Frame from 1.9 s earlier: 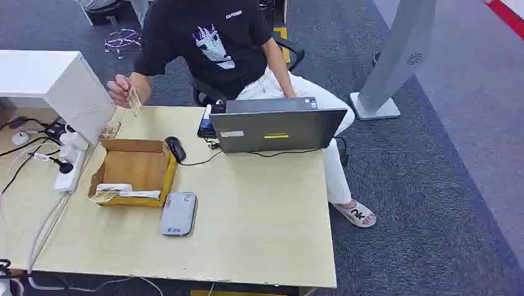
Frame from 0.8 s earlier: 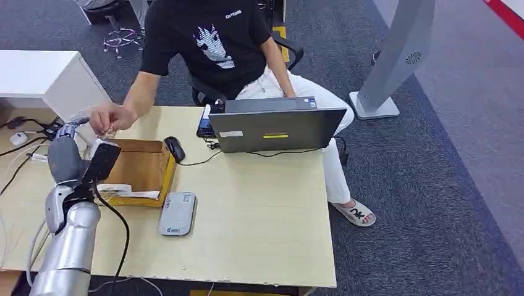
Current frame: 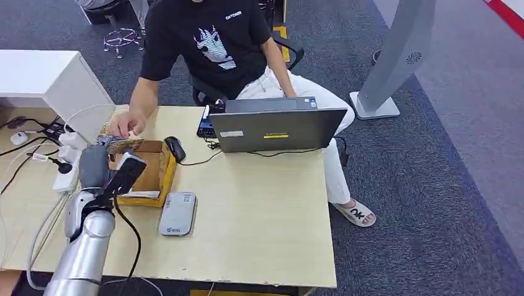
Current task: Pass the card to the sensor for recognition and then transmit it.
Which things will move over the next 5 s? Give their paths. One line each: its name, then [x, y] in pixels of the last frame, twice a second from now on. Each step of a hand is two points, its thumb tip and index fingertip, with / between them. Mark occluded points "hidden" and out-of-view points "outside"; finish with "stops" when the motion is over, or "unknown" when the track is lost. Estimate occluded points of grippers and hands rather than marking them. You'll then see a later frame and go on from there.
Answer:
tan printed card: [125, 146] [181, 159] [177, 160] [181, 170] [188, 188] [183, 224] [176, 225] [170, 217] [164, 209] [160, 200] [171, 205]
gray card reader: [178, 213] [178, 209] [178, 209] [178, 212] [178, 213] [178, 213] [178, 213] [178, 213] [178, 213] [187, 216] [196, 226]
gray robot hand: [116, 150]/[119, 140] [178, 162]/[175, 150] [175, 163]/[172, 151] [179, 173]/[179, 162] [187, 192]/[188, 182] [182, 228]/[184, 217] [175, 229]/[178, 218] [170, 221]/[172, 210] [164, 213]/[166, 202] [160, 204]/[162, 194] [171, 209]/[172, 199]
human hand on the left: [136, 132]/[126, 138] [143, 137]/[133, 142] [143, 137]/[132, 142] [139, 137]/[129, 142] [140, 149]/[131, 154] [150, 180]/[142, 183] [153, 188]/[145, 190] [153, 189]/[145, 191] [153, 190]/[146, 192] [146, 144]/[138, 157] [148, 136]/[139, 144]

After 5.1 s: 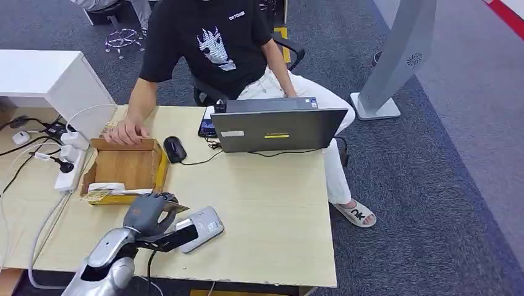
tan printed card: [174, 207] [178, 197] [153, 154] [123, 133] [164, 122] [158, 123] [136, 126] [114, 129] [110, 129] stops
gray card reader: [198, 229] [198, 229] [198, 229] [198, 229] [198, 229] [197, 220] [195, 210] [193, 199] stops
gray robot hand: [174, 211]/[175, 200] [178, 201]/[179, 192] [149, 159]/[150, 149] [120, 138]/[120, 127] [121, 151]/[100, 105] [121, 163]/[101, 108] [118, 173]/[107, 118] [116, 183]/[113, 127] [113, 185]/[111, 131] [115, 205]/[117, 152] [113, 213]/[117, 161]
human hand on the left: [148, 136]/[139, 142] [142, 131]/[134, 137] [146, 137]/[133, 146] [125, 125]/[125, 137] [163, 118]/[171, 134] [174, 117]/[177, 133] [175, 118]/[170, 132] [175, 118]/[163, 131] [157, 121]/[144, 126] [143, 132]/[130, 138] [140, 137]/[130, 144]
human hand on the right: [291, 103]/[297, 111] [291, 103]/[297, 111] [291, 103]/[297, 111] [291, 103]/[297, 111] [295, 102]/[302, 111] [296, 102]/[303, 110] [296, 102]/[302, 110] [296, 102]/[302, 110] [290, 99]/[299, 105] [204, 119]/[206, 128] [154, 161]/[161, 177]

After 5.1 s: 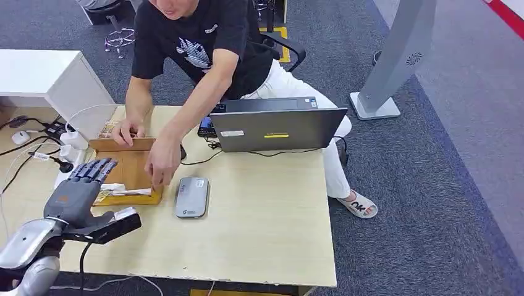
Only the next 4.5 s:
tan printed card: [110, 129] [110, 129] [110, 129] [110, 129] [110, 129] [110, 129] [121, 131] [141, 133] [152, 135] [152, 135]
tan printed card: [97, 195] [98, 195] hidden hidden [110, 196] [110, 196] [112, 178] [117, 147] [113, 122] [97, 105]
yellow cardboard box: [125, 171] [125, 171] [122, 175] [119, 178] stops
gray robot hand: [113, 213]/[116, 162] [111, 209]/[112, 159] [115, 203]/[115, 158] [117, 197]/[119, 166] [115, 195]/[119, 187] [114, 197]/[117, 190] [112, 178]/[115, 171] [109, 147]/[112, 139] [102, 122]/[104, 114] [88, 107]/[89, 99]
human hand on the left: [140, 137]/[131, 145] [140, 137]/[131, 145] [136, 141]/[125, 148] [133, 144]/[120, 150] [133, 144]/[119, 149] [164, 131]/[157, 138] [162, 123]/[162, 135] [123, 124]/[130, 141] [99, 118]/[106, 137] [100, 104]/[95, 116]
human hand on the right: [147, 170]/[156, 187] [147, 171]/[153, 189] [181, 109]/[181, 123] [228, 58]/[225, 69] [282, 70]/[285, 76] [292, 78]/[297, 83] stops

